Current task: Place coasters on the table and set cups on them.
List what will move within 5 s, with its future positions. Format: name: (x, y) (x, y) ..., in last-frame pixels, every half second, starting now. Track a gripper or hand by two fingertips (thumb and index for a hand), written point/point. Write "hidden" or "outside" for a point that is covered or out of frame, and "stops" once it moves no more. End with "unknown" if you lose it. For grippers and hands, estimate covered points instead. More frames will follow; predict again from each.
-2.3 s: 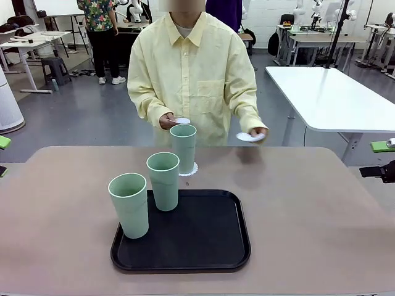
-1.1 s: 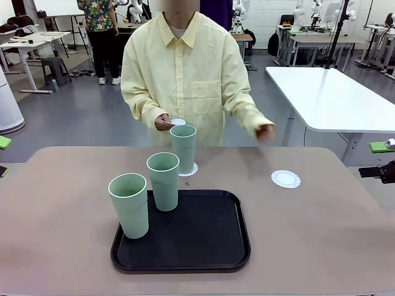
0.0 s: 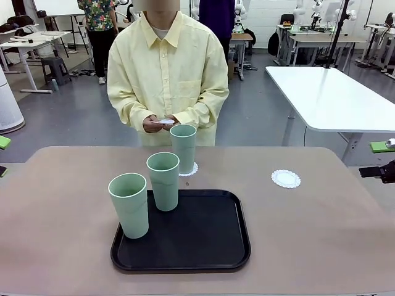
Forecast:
white paper coaster: (164, 121) (168, 123) (181, 124) stops
hand on the left: (159, 120)/(162, 125) (163, 123)/(166, 128) (175, 123)/(176, 127) (178, 121)/(177, 126) stops
hand on the right: (167, 117)/(165, 125) (171, 118)/(170, 126) (184, 121)/(186, 126) stops
robot's right gripper: (361, 173)/(371, 148) (361, 172)/(370, 148) (337, 145)/(337, 134) (269, 128)/(263, 137) (237, 143)/(233, 160) (238, 141)/(233, 159) (217, 130)/(216, 152) (205, 143)/(204, 162) (201, 155)/(201, 173) stops

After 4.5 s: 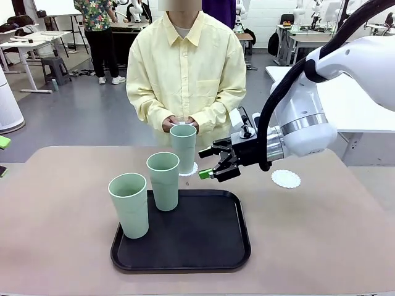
robot's right gripper: (200, 157)/(199, 175) (199, 157)/(199, 175) (198, 162)/(198, 179) (194, 166)/(194, 183) (185, 172)/(185, 189) (181, 175)/(181, 192) (181, 175)/(181, 192) (179, 178)/(179, 195) (174, 179)/(174, 197) (169, 182)/(169, 200) (165, 183)/(165, 201)

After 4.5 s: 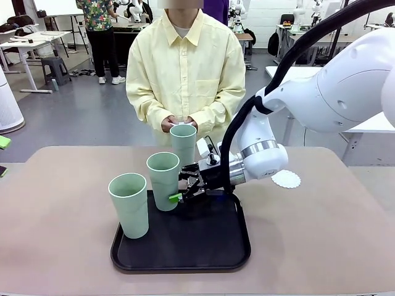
mint green cup: (164, 181) (163, 181) (161, 181) (160, 181) (159, 180) (167, 171) (181, 160) (196, 152) (198, 150) (250, 140) (310, 121)
robot's right gripper: (169, 182)/(169, 200) (165, 183)/(165, 201) (161, 184)/(161, 202) (157, 184)/(158, 202) (151, 192)/(151, 196) (160, 180)/(159, 195) (176, 166)/(174, 183) (191, 159)/(189, 177) (194, 157)/(191, 174) (232, 152)/(232, 169) (299, 129)/(302, 143)

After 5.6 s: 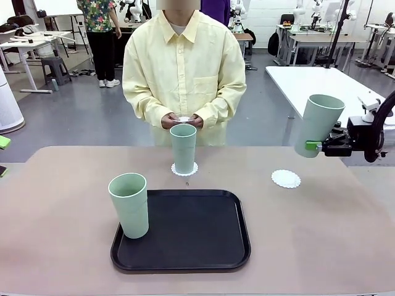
mint green cup: (318, 125) (318, 125) (313, 133) (306, 143) (295, 150) (294, 149) (294, 151) (293, 153) (293, 154) (292, 156) (292, 157)
robot's right gripper: (303, 133)/(305, 145) (303, 133)/(305, 146) (300, 140)/(306, 155) (292, 149)/(299, 163) (281, 158)/(289, 171) (282, 156)/(289, 168) (281, 159)/(288, 171) (281, 160)/(288, 172) (280, 161)/(287, 173) stops

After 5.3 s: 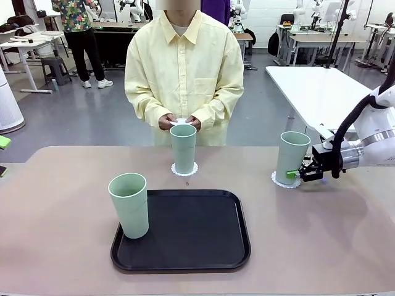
robot's right gripper: (279, 164)/(286, 176) (279, 164)/(287, 177) (280, 163)/(288, 178) (281, 164)/(289, 178) (285, 164)/(293, 178) (292, 164)/(299, 178) (316, 160)/(322, 173) (341, 136)/(330, 148) (356, 135)/(338, 147) (358, 124)/(341, 134) (356, 126)/(339, 136)

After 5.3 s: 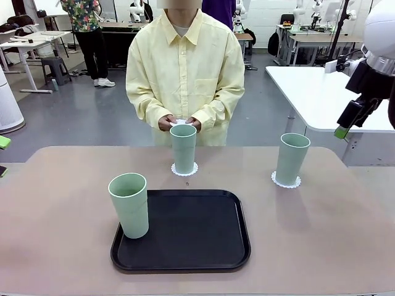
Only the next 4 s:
white paper coaster: (181, 123) (180, 123) (180, 123) (180, 124) (179, 124) (173, 125) (135, 147) (80, 184) (82, 186)
hand on the left: (176, 122)/(176, 126) (175, 123)/(175, 127) (175, 123)/(175, 127) (174, 123)/(175, 127) (173, 124)/(173, 127) (165, 124)/(167, 127) (128, 143)/(126, 145) (76, 176)/(68, 174) (92, 157)/(85, 155)
hand on the right: (186, 122)/(187, 126) (186, 122)/(187, 126) (186, 122)/(187, 126) (186, 122)/(187, 126) (186, 122)/(187, 126) (185, 121)/(184, 125) (183, 116)/(180, 121) (183, 112)/(178, 117) (178, 111)/(173, 116)
robot's right gripper: (356, 126)/(339, 136) (356, 126)/(339, 136) (353, 134)/(341, 129) (378, 155)/(382, 136) outside (394, 177)/outside outside stops

